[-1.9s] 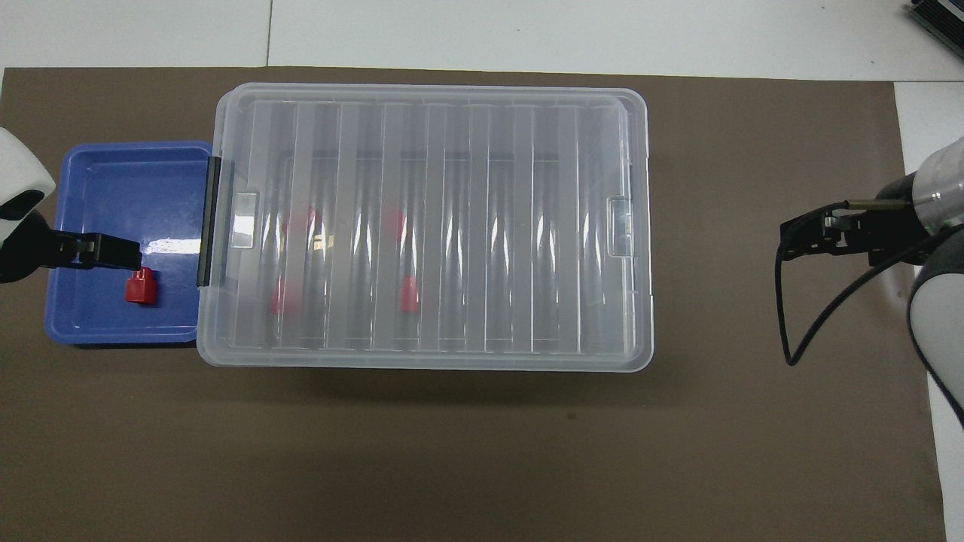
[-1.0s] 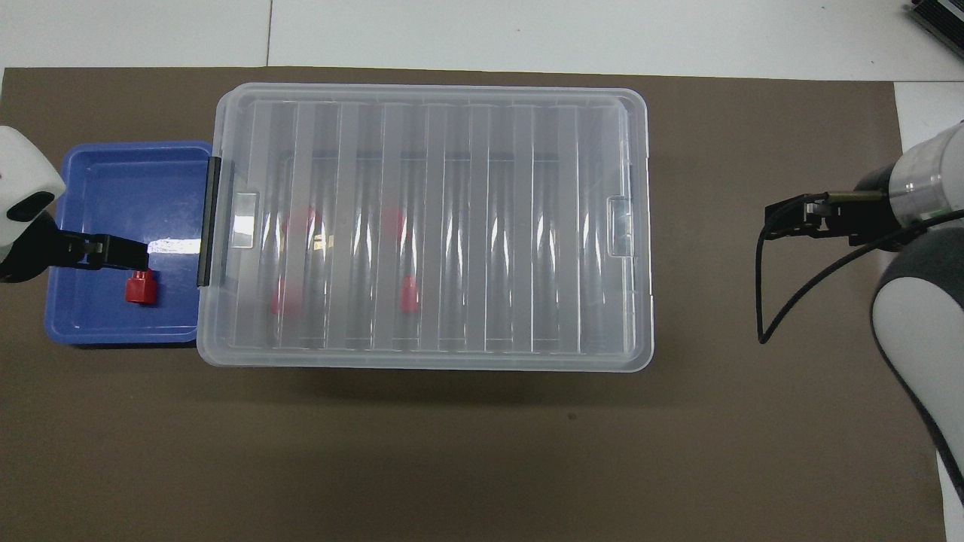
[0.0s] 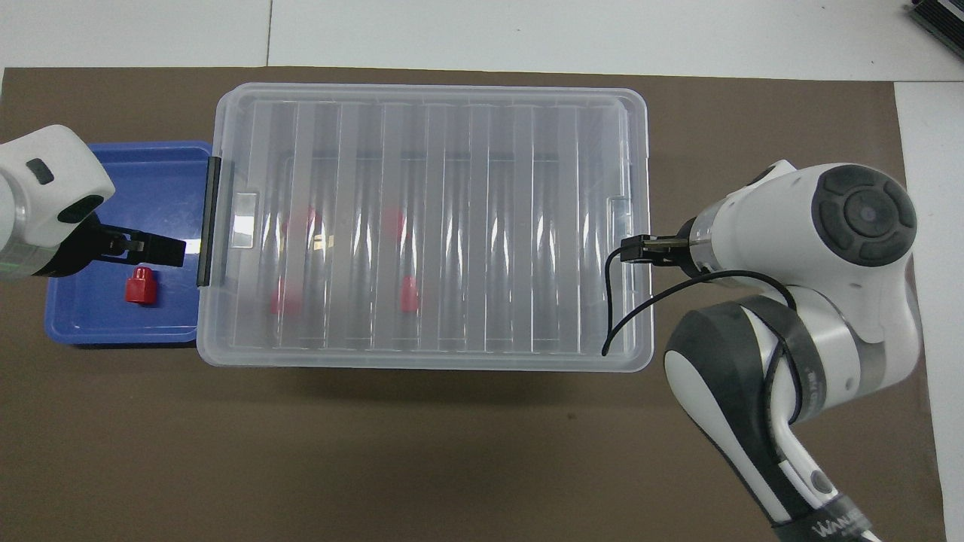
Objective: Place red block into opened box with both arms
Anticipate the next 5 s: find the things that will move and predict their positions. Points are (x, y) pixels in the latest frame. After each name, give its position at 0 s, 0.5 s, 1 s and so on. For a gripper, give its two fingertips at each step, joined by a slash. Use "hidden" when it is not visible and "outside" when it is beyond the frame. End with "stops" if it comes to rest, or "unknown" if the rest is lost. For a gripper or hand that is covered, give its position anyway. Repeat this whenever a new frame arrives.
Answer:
clear ribbed plastic lid: (429, 226) (429, 226) (444, 226) (480, 227) (529, 228) (568, 229) (587, 229) stops
red block: (140, 288) (140, 288) (140, 288) (140, 288) (140, 288) (140, 288) (141, 287) (142, 285) (136, 280) (100, 252) (146, 236)
robot's left gripper: (174, 252)/(96, 243) (158, 250)/(79, 244) (157, 250)/(78, 244) (157, 250)/(78, 244) (148, 253)/(69, 250) (140, 259)/(73, 262) (150, 284)/(94, 283) (160, 293)/(110, 290) (146, 295)/(127, 294) (102, 250)/(81, 258) (249, 194)/(233, 213)
robot's right gripper: (699, 264)/(636, 260) (701, 271)/(638, 267) (711, 272)/(649, 271) (757, 268)/(695, 276) (815, 261)/(756, 278) (843, 260)/(785, 280) (848, 260)/(790, 280) (859, 251)/(797, 267) (822, 234)/(755, 241) (825, 227)/(752, 226) (836, 238)/(758, 231)

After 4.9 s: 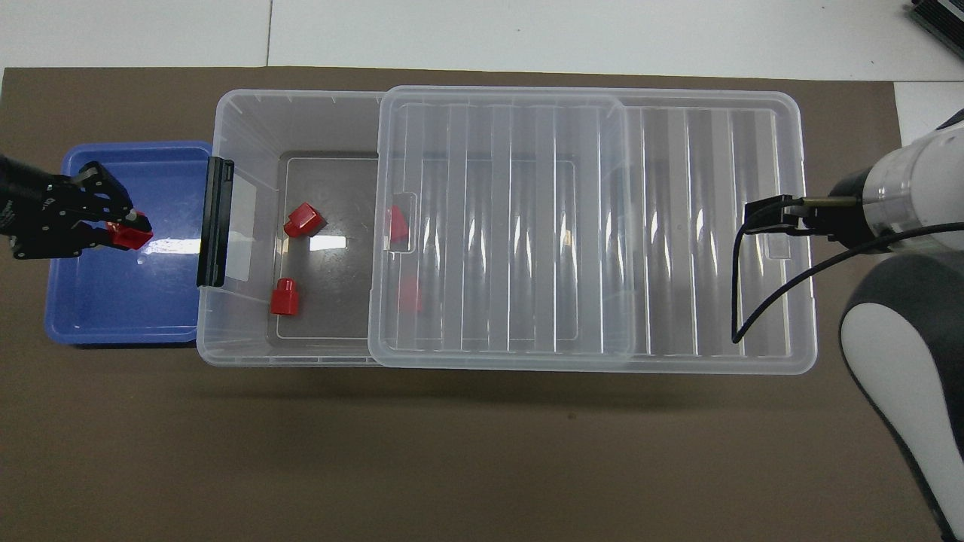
clear ribbed plastic lid: (590, 229) (590, 229) (590, 229) (590, 229) (590, 229) (590, 229) (590, 229) (588, 229) (571, 229) (530, 229) (473, 228)
red block: (130, 235) (235, 242) (314, 253) (343, 263) stops
robot's left gripper: (217, 197)/(201, 216) (309, 231)/(292, 244) (323, 251)/(305, 260) (350, 262)/(333, 269) (354, 259)/(327, 271) (325, 232)/(270, 258) (173, 216)/(90, 226) (110, 233)/(26, 235) (108, 238)/(9, 224) (98, 239)/(4, 234) (120, 238)/(28, 231)
robot's right gripper: (833, 236)/(755, 229) (855, 253)/(774, 245) (877, 262)/(795, 252) (883, 265)/(801, 254) (885, 265)/(806, 255) (865, 224)/(845, 220) (846, 219)/(845, 219) (815, 231)/(815, 230) (797, 235)/(797, 234) (744, 237)/(743, 237) (696, 248)/(695, 248)

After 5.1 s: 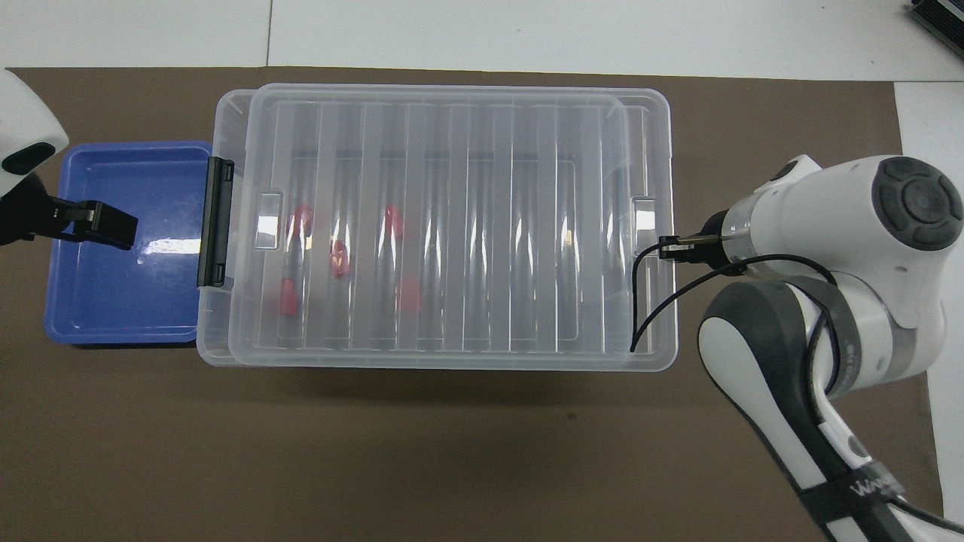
clear ribbed plastic lid: (456, 227) (437, 227) (431, 227) stops
robot's right gripper: (678, 254)/(677, 254) (657, 259)/(656, 259) (656, 259)/(656, 259) (656, 259)/(655, 259) (652, 261)/(651, 261) (652, 260)/(651, 260) (702, 246)/(681, 245) (820, 251)/(750, 248) (867, 237)/(789, 232) (865, 241)/(786, 234) (915, 252)/(830, 241)

